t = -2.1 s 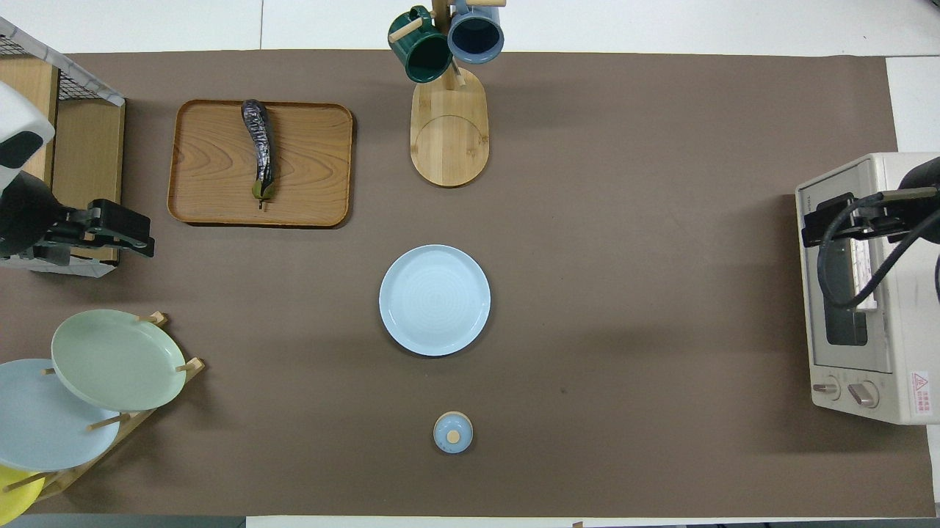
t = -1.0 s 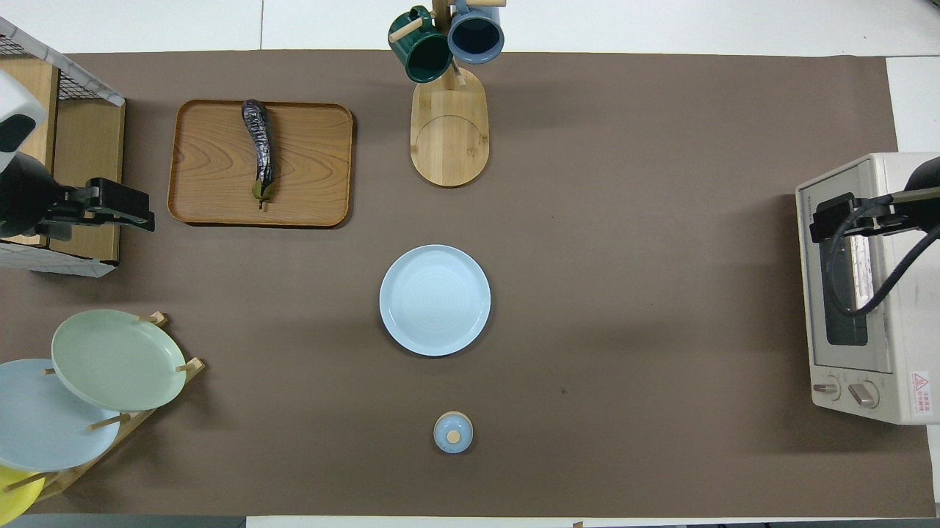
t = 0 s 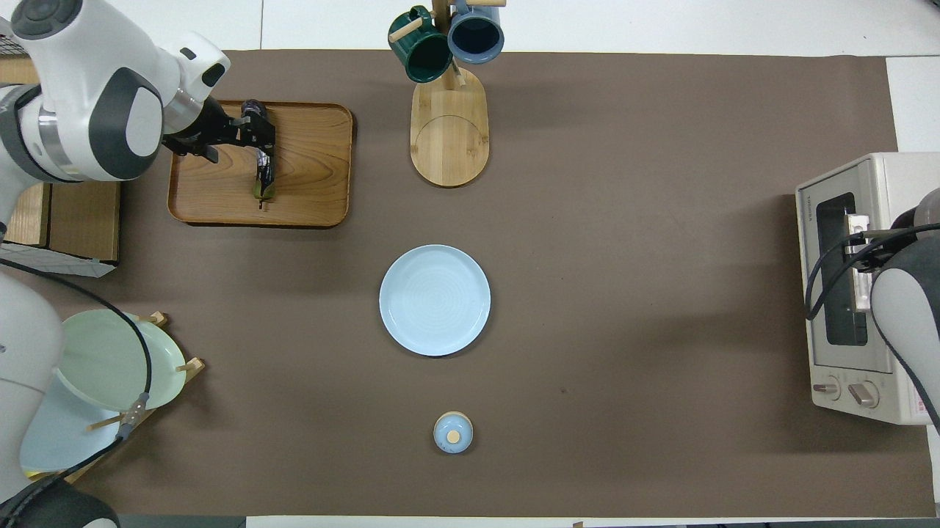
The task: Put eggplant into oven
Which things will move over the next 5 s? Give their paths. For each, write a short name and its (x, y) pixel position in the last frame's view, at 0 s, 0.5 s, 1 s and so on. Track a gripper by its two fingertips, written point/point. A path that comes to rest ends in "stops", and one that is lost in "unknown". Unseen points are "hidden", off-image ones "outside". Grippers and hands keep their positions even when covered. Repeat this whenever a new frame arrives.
purple eggplant: (261, 150) (261, 150) (261, 150) (261, 150) (255, 146) (258, 154) (342, 227) (393, 266) (432, 295) (444, 301) hidden
oven door with glass window: (844, 267) (844, 267) (836, 267) (814, 268) (788, 272) (771, 274) (765, 274) stops
robot's left gripper: (266, 147)/(214, 154) (291, 153)/(242, 155) (289, 161)/(239, 160) (286, 164)/(246, 163) (272, 160)/(258, 161) (266, 170)/(249, 173) (369, 249)/(352, 250) (420, 289)/(405, 289) (436, 303)/(419, 303) (396, 256)/(336, 259) (211, 188)/(144, 196)
robot's right gripper: (865, 265)/(864, 265) (871, 259)/(870, 259) (871, 259)/(871, 259) (819, 261)/(818, 261) (745, 260)/(745, 260) (725, 262)/(725, 262) (708, 266)/(707, 266) (659, 272)/(658, 272) (646, 269)/(632, 269) (644, 267)/(620, 267) (506, 282)/(491, 282)

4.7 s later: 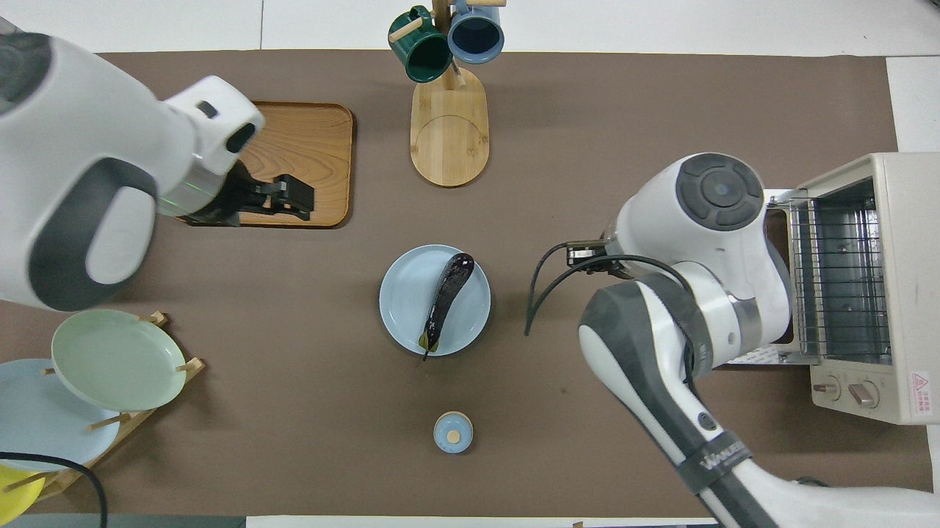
purple eggplant: (445, 301) hidden (442, 299) (442, 299) (442, 299) (456, 305) (518, 284) hidden hidden hidden hidden
light blue plate: (435, 299) (435, 299) (435, 299) (435, 299) (435, 299) (447, 305) (509, 286) hidden hidden hidden (840, 258)
robot's left gripper: (302, 209)/(238, 215) (199, 199)/(130, 206) (196, 238)/(125, 243) (182, 254)/(107, 257) (173, 243)/(96, 246) (171, 237)/(95, 241) (162, 239)/(84, 243) (160, 241)/(82, 245) (156, 241)/(78, 245) stops
robot's right gripper: (611, 268)/(591, 268) (431, 291)/(416, 291) (364, 322)/(346, 324) (388, 314)/(356, 319) (390, 318)/(370, 322) (385, 320)/(383, 321) (447, 294)/(446, 294) (617, 251)/(615, 251) (731, 262)/(730, 262) (774, 271)/(773, 271) (782, 273)/(781, 273)

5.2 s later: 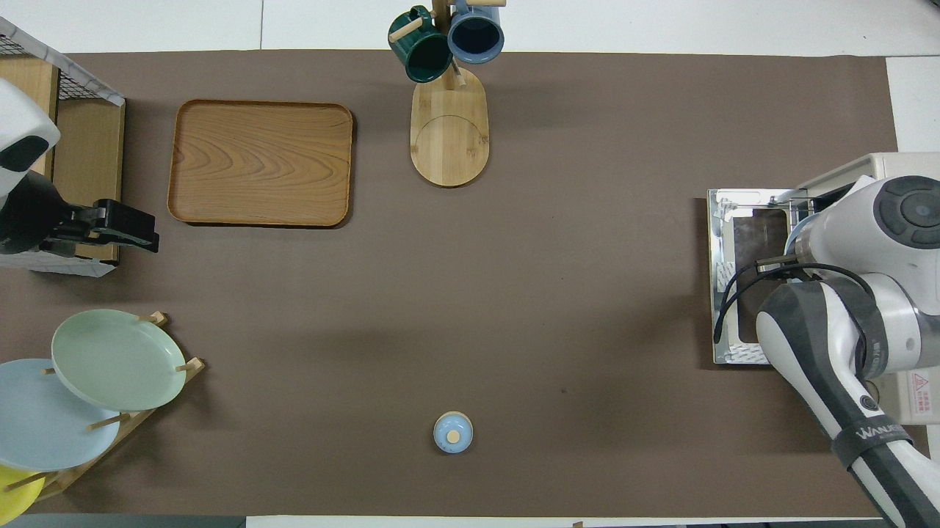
oven door with glass window: (761, 276) (761, 276) (761, 276) (761, 276) (761, 276) (761, 276) (762, 275) (772, 273) (796, 271) (825, 267) (844, 267)
robot's right gripper: (786, 272)/(784, 272) (785, 266)/(778, 267) (754, 251)/(750, 252) (699, 257)/(698, 257) (686, 265)/(685, 265) (696, 267)/(695, 267) (702, 271)/(701, 271) (720, 263)/(720, 264) (773, 257)/(773, 257) (831, 254)/(830, 255) (864, 270)/(863, 270)

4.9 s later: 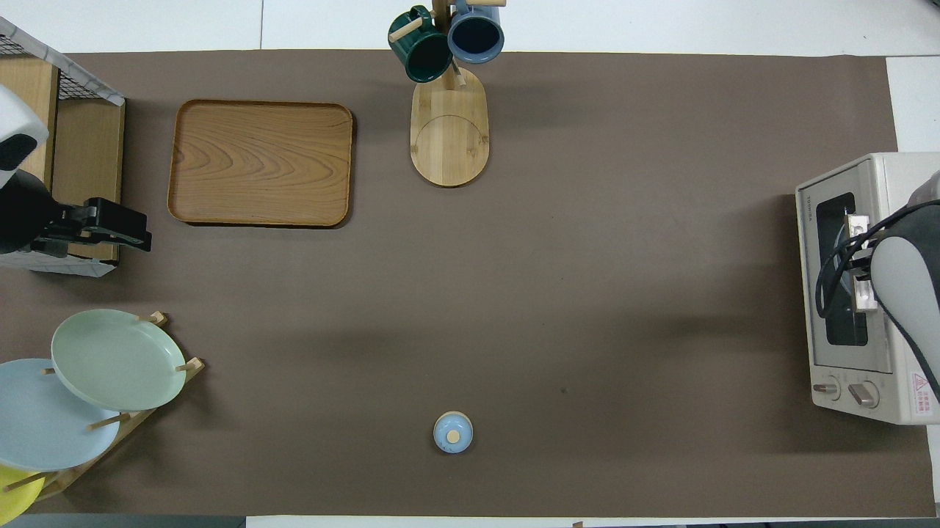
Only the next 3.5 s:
robot's right gripper: (863, 273)/(862, 273) (853, 255)/(831, 258) (884, 253)/(812, 263) (876, 241)/(802, 251) (876, 237)/(802, 247) (892, 227)/(816, 237) (898, 232)/(821, 239) (901, 230)/(823, 236)

